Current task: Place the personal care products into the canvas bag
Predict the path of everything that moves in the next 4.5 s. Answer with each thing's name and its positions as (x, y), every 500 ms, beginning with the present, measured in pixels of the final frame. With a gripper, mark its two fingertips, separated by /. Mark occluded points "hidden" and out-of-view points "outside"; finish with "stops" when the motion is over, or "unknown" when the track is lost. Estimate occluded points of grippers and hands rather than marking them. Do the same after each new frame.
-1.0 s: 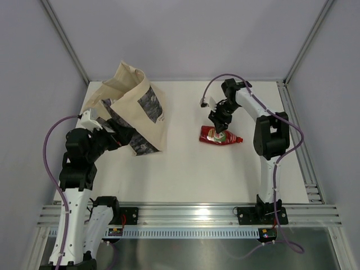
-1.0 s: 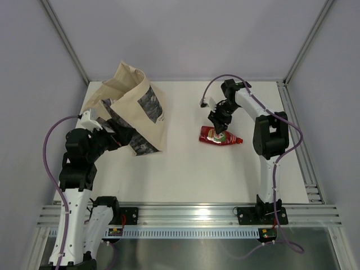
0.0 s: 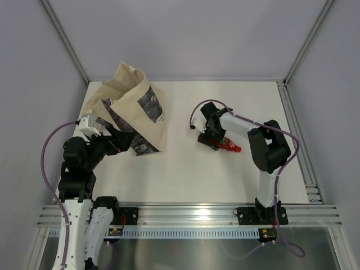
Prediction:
red bottle: (218, 142) (214, 135) (190, 113) (141, 73) (125, 63) (123, 58) (122, 65) (124, 88) hidden hidden
robot's left gripper: (118, 136)/(134, 133) (118, 138)/(133, 135) (107, 134)/(125, 131) (96, 136)/(116, 132) (91, 144)/(113, 138) (93, 144)/(113, 138) (91, 145)/(111, 139) (92, 151)/(112, 145) (93, 150)/(113, 144) (100, 154)/(117, 146)
robot's right gripper: (215, 149)/(221, 136) (215, 142)/(218, 140) (191, 118)/(193, 118) (134, 73)/(136, 72) (124, 62)/(128, 62) (116, 63)/(121, 60) (120, 63)/(125, 60) (125, 90)/(128, 83) (137, 89)/(145, 72) (167, 97)/(175, 84)

